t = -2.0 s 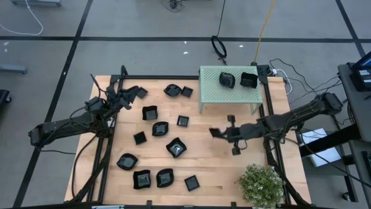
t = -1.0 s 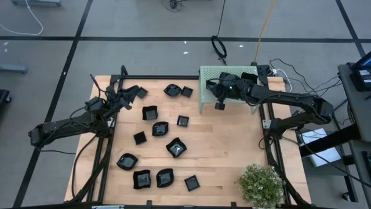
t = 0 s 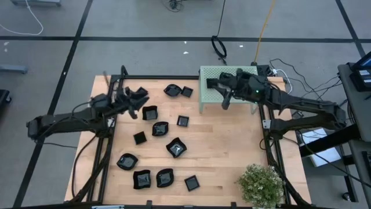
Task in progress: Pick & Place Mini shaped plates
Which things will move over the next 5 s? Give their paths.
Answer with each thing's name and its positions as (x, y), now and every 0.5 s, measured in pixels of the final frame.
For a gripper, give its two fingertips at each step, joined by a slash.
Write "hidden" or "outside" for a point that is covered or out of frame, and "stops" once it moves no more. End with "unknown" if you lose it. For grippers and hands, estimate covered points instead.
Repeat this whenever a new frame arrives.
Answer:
black leaf-shaped plate: (160, 129) (160, 129) (160, 129) (160, 129) (163, 128) (187, 125) (204, 135) stops
robot's left gripper: (150, 94)/(151, 99) (161, 114)/(162, 119) (158, 135)/(157, 141) (159, 134)/(158, 140) (162, 136)/(162, 136) (182, 132)/(182, 133) (198, 141)/(198, 141) (198, 136)/(198, 136) (201, 135)/(201, 137) (198, 129)/(199, 136) (179, 122)/(182, 128)
robot's right gripper: (213, 85)/(215, 81) (214, 89)/(217, 84) (214, 94)/(216, 89) (214, 94)/(216, 89) (214, 94)/(216, 89) (210, 102)/(212, 97) (210, 105)/(211, 100) (211, 106)/(212, 101) (211, 106)/(212, 101) (212, 107)/(213, 102) (211, 127)/(210, 122)

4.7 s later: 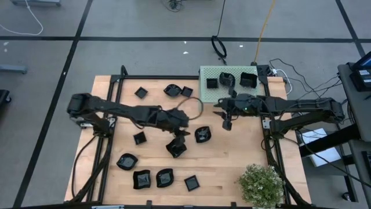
black leaf-shaped plate: (203, 134) (203, 134) (203, 134) (204, 131) (215, 107) (225, 84) (229, 75) (229, 77) stops
robot's left gripper: (188, 126)/(190, 133) (177, 120)/(179, 126) (176, 120)/(178, 126) (176, 120)/(178, 126) (177, 120)/(179, 126) (178, 105)/(180, 112) (170, 78)/(172, 86) (166, 72)/(170, 79) (166, 72)/(169, 79) (163, 96)/(165, 101) (162, 114)/(166, 118)
robot's right gripper: (213, 113)/(214, 108) (208, 136)/(207, 131) (207, 142)/(205, 138) (205, 143)/(205, 141) (206, 129)/(206, 129) (222, 88)/(222, 88) (223, 75)/(223, 75) (223, 78)/(224, 78) (221, 77)/(225, 74) (216, 78)/(220, 75) (203, 116)/(204, 111)

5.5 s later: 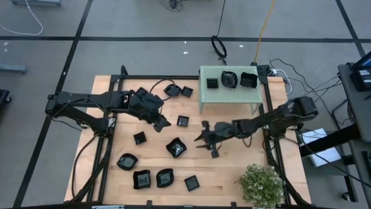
black wavy-edged plate: (176, 147) (176, 147) (177, 145) (178, 143) (190, 115) (224, 82) (245, 75) (247, 77) stops
robot's left gripper: (168, 121)/(171, 125) (172, 122)/(175, 126) (173, 122)/(175, 126) (173, 120)/(176, 124) (173, 120)/(176, 124) (173, 114)/(176, 119) (173, 108)/(176, 114) (173, 107)/(176, 112) (173, 107)/(176, 112) (167, 113)/(170, 119) (141, 128)/(144, 134)
robot's right gripper: (195, 147)/(194, 141) (182, 155)/(180, 150) (182, 157)/(179, 152) (182, 151)/(182, 151) (184, 127)/(184, 127) (224, 84)/(224, 84) (250, 84)/(250, 84) (247, 84)/(247, 83) (247, 84)/(248, 80) (238, 80)/(240, 78) (223, 89)/(224, 86)

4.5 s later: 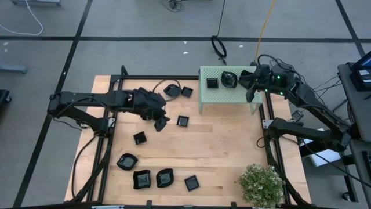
small black square plate: (183, 121) (183, 121) (183, 121) (183, 121) (183, 121) (183, 121) (193, 106) (207, 87) (213, 80) stops
robot's left gripper: (167, 114)/(170, 120) (139, 128)/(142, 135) (128, 142)/(132, 148) (134, 145)/(139, 150) (147, 136)/(152, 142) (151, 132)/(156, 137) (151, 131)/(156, 137) (152, 131)/(156, 138) stops
robot's right gripper: (237, 81)/(239, 78) (222, 90)/(222, 87) (205, 110)/(205, 107) (187, 124)/(187, 118) (183, 130)/(184, 124) (183, 128)/(183, 124) (182, 127)/(182, 127) (198, 95)/(198, 95) (214, 81)/(214, 81) (213, 84)/(213, 84) (214, 88)/(214, 87)

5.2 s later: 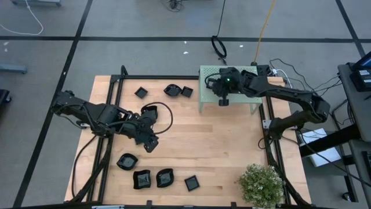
small black square plate: (192, 183) (192, 183) (192, 183) (192, 183) (192, 183) (193, 183) (192, 182) (192, 171) (201, 113) (213, 86) (213, 82)
robot's left gripper: (154, 132)/(159, 138) (154, 132)/(159, 138) (161, 133)/(165, 139) (154, 127)/(156, 134) (144, 125)/(145, 132) (144, 123)/(145, 131) (144, 123)/(145, 130) (144, 123)/(145, 130) (145, 120)/(146, 127) (146, 108)/(148, 116) (147, 97)/(149, 106)
robot's right gripper: (212, 88)/(212, 86) (210, 101)/(210, 97) (207, 146)/(205, 142) (197, 167)/(196, 163) (197, 181)/(195, 178) (190, 179)/(189, 176) (194, 177)/(193, 175) (191, 171)/(191, 171) (206, 109)/(206, 109) (220, 79)/(220, 79) (217, 79)/(217, 79)

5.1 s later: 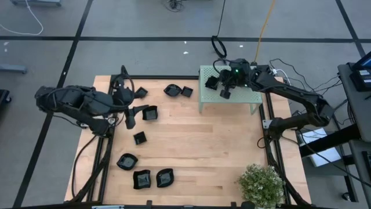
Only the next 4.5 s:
robot's left gripper: (147, 95)/(149, 104) (146, 89)/(150, 98) (150, 84)/(154, 92) (153, 85)/(157, 93) (163, 87)/(168, 95) stops
robot's right gripper: (217, 79)/(217, 79) (218, 79)/(219, 75) (222, 72)/(224, 67) (223, 71)/(225, 67) (220, 69)/(223, 66) (214, 72)/(216, 68) (211, 75)/(212, 71) (215, 75)/(216, 71) stops

